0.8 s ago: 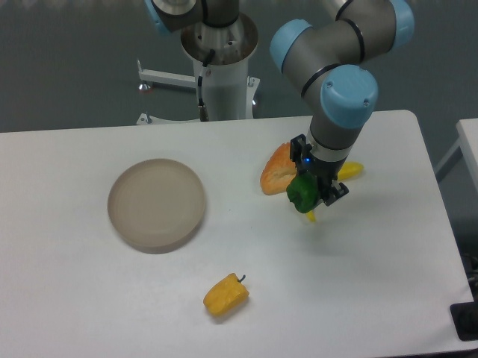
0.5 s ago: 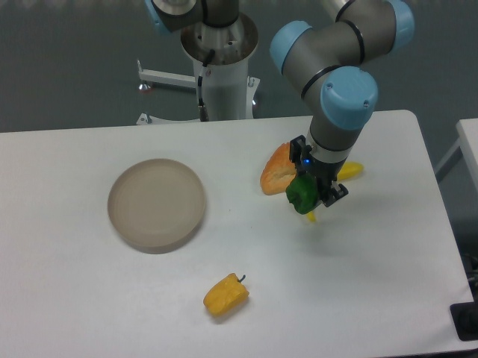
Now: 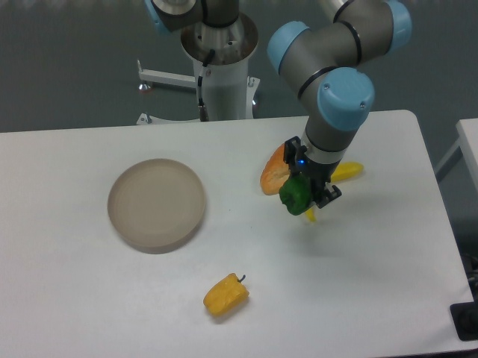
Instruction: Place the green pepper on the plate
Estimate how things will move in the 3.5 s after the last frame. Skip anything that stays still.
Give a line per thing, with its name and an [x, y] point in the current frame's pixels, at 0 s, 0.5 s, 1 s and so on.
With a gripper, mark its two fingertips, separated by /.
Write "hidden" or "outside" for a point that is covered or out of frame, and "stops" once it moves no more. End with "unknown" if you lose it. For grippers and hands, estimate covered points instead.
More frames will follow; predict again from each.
green pepper: [296, 195] [234, 191] [191, 200] [162, 200] [153, 189] [148, 183] stops
gripper: [303, 195]/[302, 193] [238, 189]/[237, 187] [181, 197]/[178, 190] [162, 215]/[153, 196] [163, 217]/[147, 184] [248, 232]/[220, 201] [295, 228]/[270, 197] [320, 212]/[295, 181]

